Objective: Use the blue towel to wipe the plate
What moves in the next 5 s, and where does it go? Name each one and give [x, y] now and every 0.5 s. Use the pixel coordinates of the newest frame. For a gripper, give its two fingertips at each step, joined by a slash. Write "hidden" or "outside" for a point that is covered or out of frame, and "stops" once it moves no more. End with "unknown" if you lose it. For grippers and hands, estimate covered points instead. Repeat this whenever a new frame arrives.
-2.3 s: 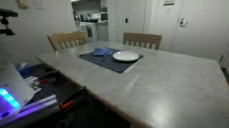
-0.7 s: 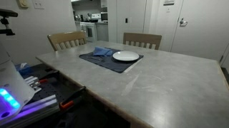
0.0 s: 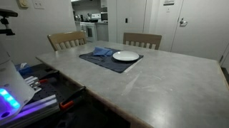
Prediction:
gripper: outside [93, 1]/[80, 0] [102, 10]/[89, 8] [103, 12]/[91, 9] [101, 13]/[92, 12] [99, 16]/[94, 13] [99, 15]/[95, 14] [100, 18]/[100, 17] [101, 26]/[103, 25] [100, 28]/[102, 27] [97, 28]/[99, 28]

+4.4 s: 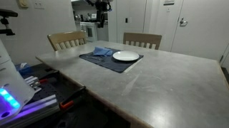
gripper: [100, 28]/[102, 28] [97, 28]/[100, 28] [95, 31]/[97, 30] [96, 35]/[97, 35] [97, 38]/[98, 37] [97, 40]/[97, 39] [97, 43]/[97, 42] [100, 47]/[101, 45] [101, 47]/[102, 45] [100, 48]/[101, 46] [99, 48]/[101, 46]

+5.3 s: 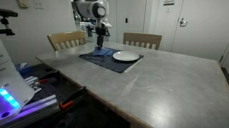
blue towel: [102, 52] [102, 52] [103, 52] [105, 51] [110, 48] [116, 46] [121, 46] [125, 46] [127, 51] [126, 53] [123, 55]
gripper: [99, 50]/[101, 47] [99, 51]/[100, 49] [99, 51]/[100, 50] [102, 50]/[102, 50] [107, 47]/[107, 47] [113, 44]/[113, 44] [118, 42]/[119, 42] [122, 44]/[123, 44] [124, 49]/[124, 49] [122, 52]/[123, 52] [118, 54]/[119, 54]

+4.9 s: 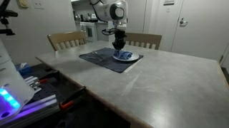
blue towel: [123, 55] [123, 55] [124, 56] [126, 56] [127, 56] [128, 56] [129, 55] [126, 53] [121, 53] [121, 55] [126, 56]
gripper: [118, 54]/[119, 54] [119, 55]/[119, 55] [120, 56]/[121, 56] [122, 57]/[123, 57] [123, 57]/[124, 57] [124, 57]/[125, 57] [126, 56]/[126, 56] [124, 53]/[124, 53] [117, 53]/[117, 53] [116, 56]/[117, 56] [122, 57]/[123, 57]

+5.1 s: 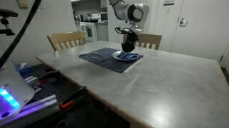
blue towel: [127, 56] [130, 55] [128, 54] [122, 55] [120, 56] [122, 56] [125, 56] [124, 54] [121, 55] [124, 55] [127, 54]
gripper: [124, 57]/[125, 57] [128, 56]/[129, 56] [125, 55]/[126, 55] [117, 55]/[118, 55] [116, 57]/[116, 57] [119, 58]/[120, 58] [122, 57]/[122, 57] [121, 55]/[122, 55] [117, 55]/[117, 55] [120, 57]/[121, 57] [126, 56]/[126, 56]

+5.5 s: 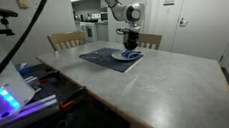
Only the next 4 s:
blue towel: [131, 54] [127, 53] [124, 50] [118, 42] [109, 42] [107, 46] stops
gripper: [128, 55]/[129, 55] [125, 53]/[126, 53] [122, 48]/[123, 48] [116, 36]/[117, 36] [106, 39]/[106, 39] [104, 45]/[105, 45] [104, 47]/[104, 47] [104, 42]/[107, 41] [103, 38]/[107, 37]

